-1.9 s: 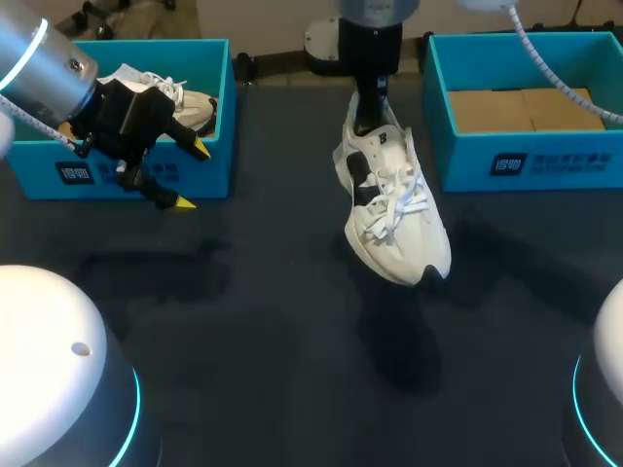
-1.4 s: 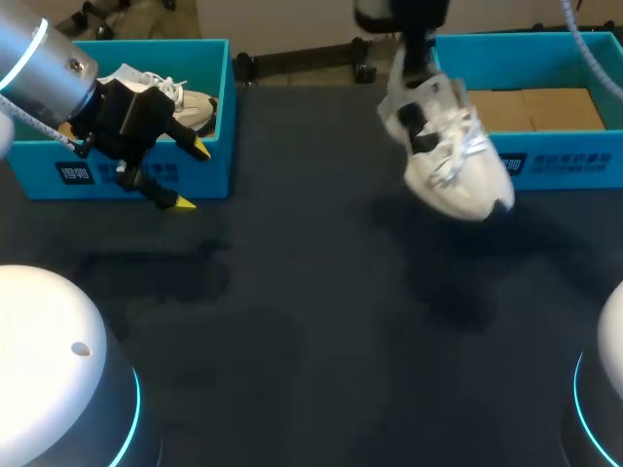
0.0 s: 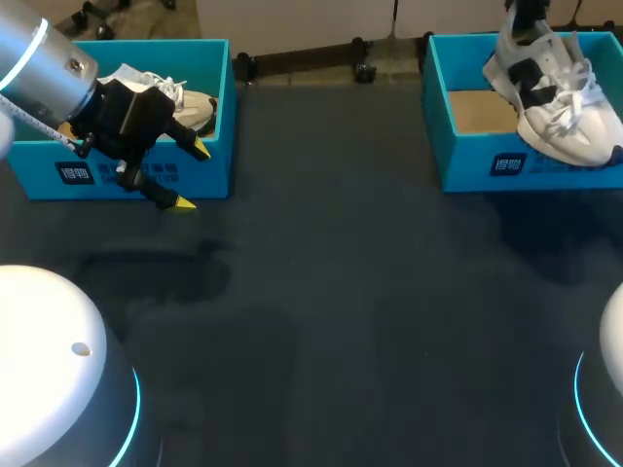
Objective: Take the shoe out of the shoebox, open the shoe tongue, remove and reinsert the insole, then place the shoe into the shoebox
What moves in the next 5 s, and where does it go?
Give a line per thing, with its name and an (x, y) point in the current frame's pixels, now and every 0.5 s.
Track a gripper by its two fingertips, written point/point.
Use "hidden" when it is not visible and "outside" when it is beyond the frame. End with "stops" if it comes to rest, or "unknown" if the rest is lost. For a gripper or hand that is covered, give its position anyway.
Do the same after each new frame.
white sneaker with black toe: (557, 92) (592, 84) (611, 78) (605, 81) (585, 70) (567, 58) (564, 53) (561, 53) (555, 77) (553, 92) (551, 105)
robot's right gripper: (514, 36)/(513, 30) (558, 25)/(557, 19) (597, 24)/(597, 19) outside outside outside outside outside outside outside outside

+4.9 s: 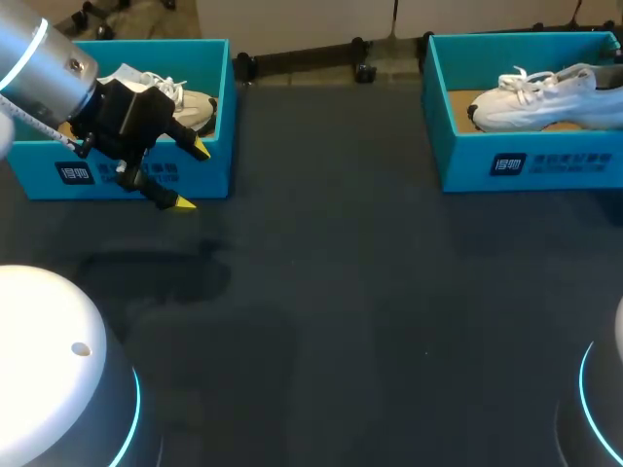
white sneaker with black toe: (552, 102) (550, 118) (550, 129) stops
robot's left gripper: (204, 161)/(192, 206) (204, 161)/(192, 206) (204, 161)/(192, 206) (204, 161)/(192, 206) (204, 161)/(192, 206) (204, 161)/(192, 206) (204, 161)/(192, 206) (204, 161)/(192, 206) (204, 161)/(192, 206) (170, 128)/(141, 173) (154, 120)/(110, 151)
robot's right gripper: outside outside outside (621, 139)/outside (615, 135)/outside (608, 116)/outside (595, 103)/outside (571, 116)/outside (554, 133)/(607, 133) stops

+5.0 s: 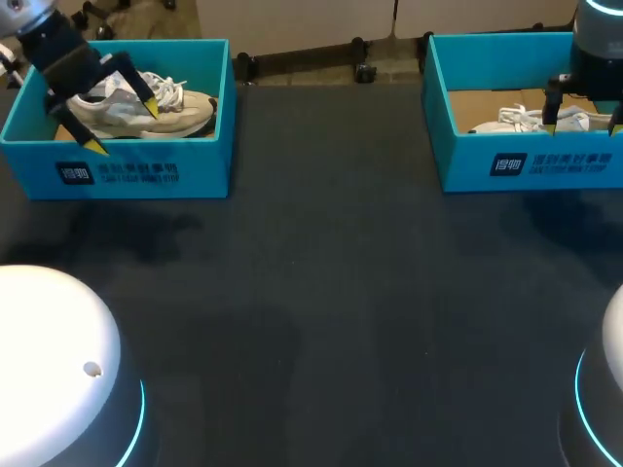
robot's left gripper: (154, 120)/(110, 151) (157, 120)/(108, 146) (127, 112)/(78, 135) (104, 107)/(54, 121) (89, 99)/(39, 100) (84, 97)/(35, 95) (74, 82)/(29, 76) (85, 76)/(43, 71) (82, 79)/(56, 77) (84, 92)/(62, 90) (88, 107)/(60, 104)

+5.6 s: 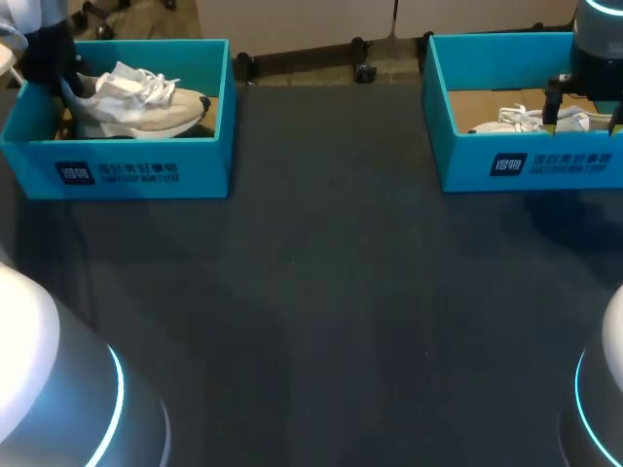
white and beige sneaker: (134, 105) (127, 67) (115, 28) (107, 13) (110, 15) (141, 39) (173, 63) (214, 95) (267, 136) (315, 173) (342, 209)
robot's left gripper: (75, 105)/(67, 104) (61, 68)/(53, 67) (44, 31)/(36, 31) (32, 15)/(23, 15) (37, 20)/(27, 19) (52, 33)/(42, 33) (82, 65)/(72, 64) (121, 100)/(110, 99) (168, 135)/(157, 133) (217, 169)/(206, 169) (246, 212)/(235, 211)

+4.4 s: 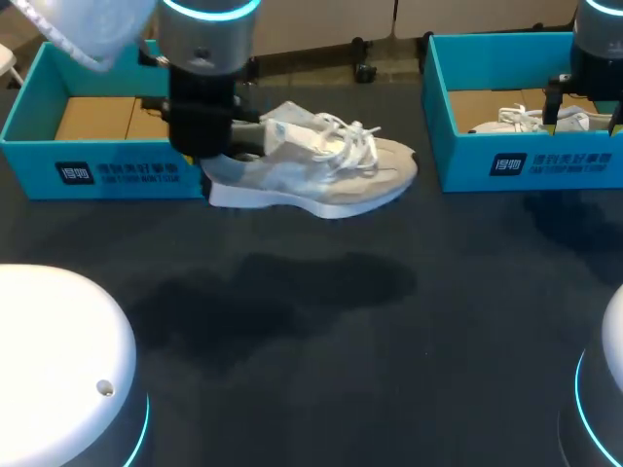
white and beige sneaker: (308, 165) (343, 203) (340, 231) (337, 259) (335, 282) stops
robot's left gripper: (208, 163)/(197, 162) (241, 202)/(230, 202) (248, 239)/(238, 239) (245, 269)/(235, 269) (248, 283)/(239, 283) (267, 287)/(232, 285) (270, 268)/(217, 277) (267, 267)/(214, 276) (282, 251)/(231, 268) (257, 235)/(214, 261) (236, 230)/(199, 263)

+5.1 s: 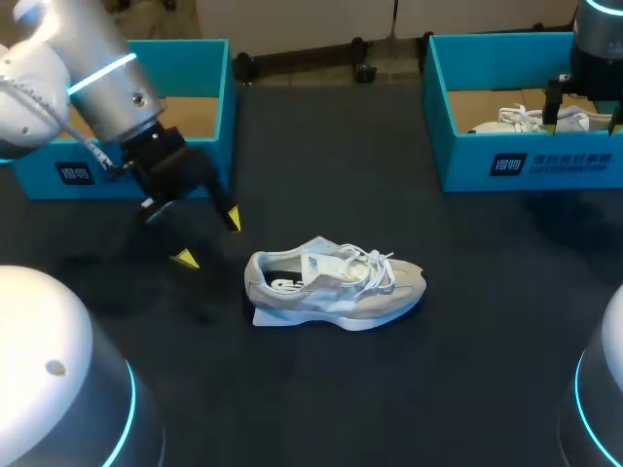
robot's left gripper: (233, 232)/(197, 265) (217, 239)/(185, 276) (193, 252)/(168, 293) (167, 262)/(150, 309) (158, 269)/(148, 317) (164, 267)/(158, 313) (190, 262)/(190, 305) (211, 265)/(212, 305) (233, 262)/(230, 301) (250, 267)/(247, 306) (267, 271)/(265, 310)

